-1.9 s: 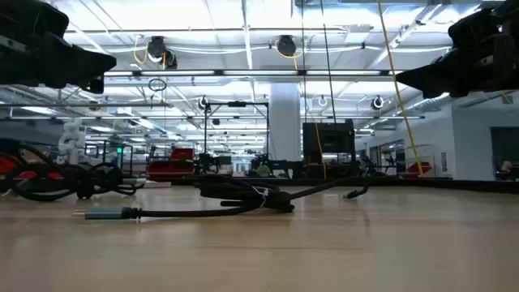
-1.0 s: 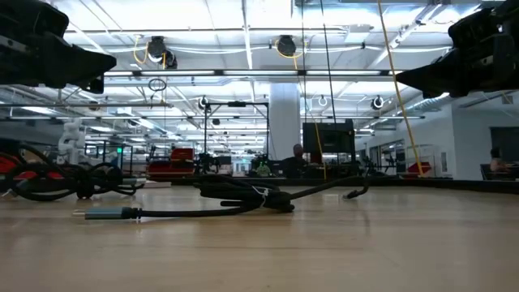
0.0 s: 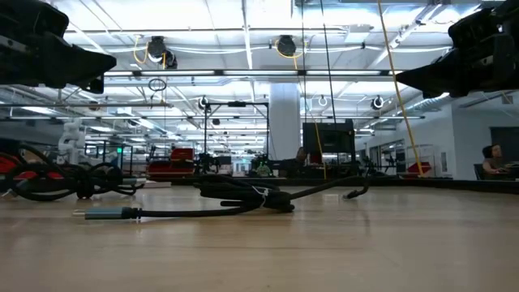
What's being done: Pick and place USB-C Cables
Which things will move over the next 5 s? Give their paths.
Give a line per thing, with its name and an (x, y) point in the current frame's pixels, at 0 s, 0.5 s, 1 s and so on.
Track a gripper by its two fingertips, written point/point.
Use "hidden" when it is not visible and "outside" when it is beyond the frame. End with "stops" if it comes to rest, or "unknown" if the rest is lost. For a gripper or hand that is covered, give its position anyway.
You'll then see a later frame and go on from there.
robot's left gripper: (115, 62)/(112, 61) (115, 62)/(112, 61) (115, 60)/(113, 59) outside outside outside outside outside outside outside outside
robot's right gripper: (394, 90)/(394, 90) (394, 90)/(394, 90) (394, 90)/(394, 90) (394, 90)/(394, 90) (394, 90)/(394, 90) (393, 84)/(393, 84) outside outside outside outside outside

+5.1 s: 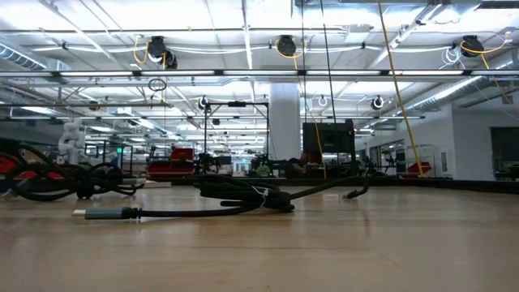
robot's left gripper: outside outside outside outside outside (114, 27)/(112, 25) (100, 65)/(99, 64) (90, 94)/(90, 93) (90, 123)/(90, 122) (86, 135)/(91, 133) (65, 157)/(76, 159)

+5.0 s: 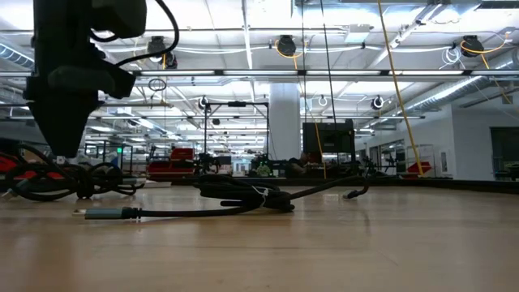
loosely looped black cable bundle: (71, 179) (71, 179) (71, 179) (71, 179) (69, 178) (69, 178) (68, 172) (66, 107) (76, 48) (80, 13) (81, 5)
robot's left gripper: (65, 157)/(76, 159) (63, 170)/(74, 174) (67, 175)/(75, 177) (68, 176)/(71, 177) (68, 177)/(69, 177) (68, 177)/(68, 177) (68, 170)/(68, 170) (65, 106)/(64, 105) (72, 48)/(70, 47) (64, 8)/(61, 5) outside

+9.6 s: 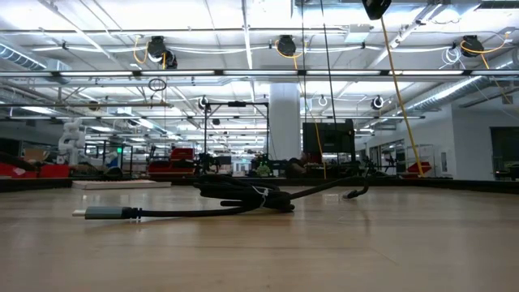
robot's left gripper: outside outside outside (9, 8)/(6, 7) (101, 24)/(99, 23) (145, 3)/(144, 2) (156, 2)/(156, 1) (159, 10)/(159, 9) stops
robot's right gripper: outside outside outside outside (368, 3)/(368, 3) outside outside (315, 28)/(315, 28) (312, 48)/(312, 48) (339, 32)/(339, 32) (347, 49)/(345, 51)

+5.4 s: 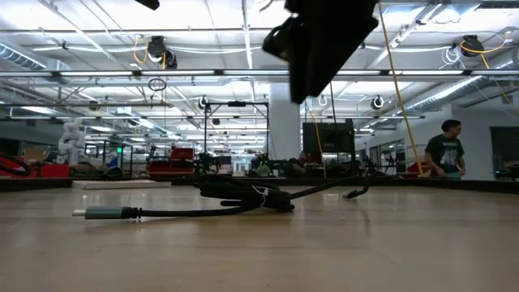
black USB-C cable with white tie: (238, 197) (238, 197) (240, 197) (242, 196) (249, 186) (273, 137) (297, 89) (310, 48) (289, 40) (283, 33) (284, 34)
robot's left gripper: (159, 10)/(159, 9) (159, 9)/(159, 9) (159, 10)/(159, 9) (159, 10)/(159, 9) (159, 10)/(159, 9) (165, 0)/outside outside outside (267, 25)/(269, 20) (282, 40)/(290, 37) (292, 46)/(297, 46)
robot's right gripper: (310, 104)/(298, 109) (272, 173)/(253, 174) (280, 205)/(254, 200) (283, 216)/(270, 213) (279, 191)/(272, 190) (273, 39)/(268, 44) outside outside outside stops

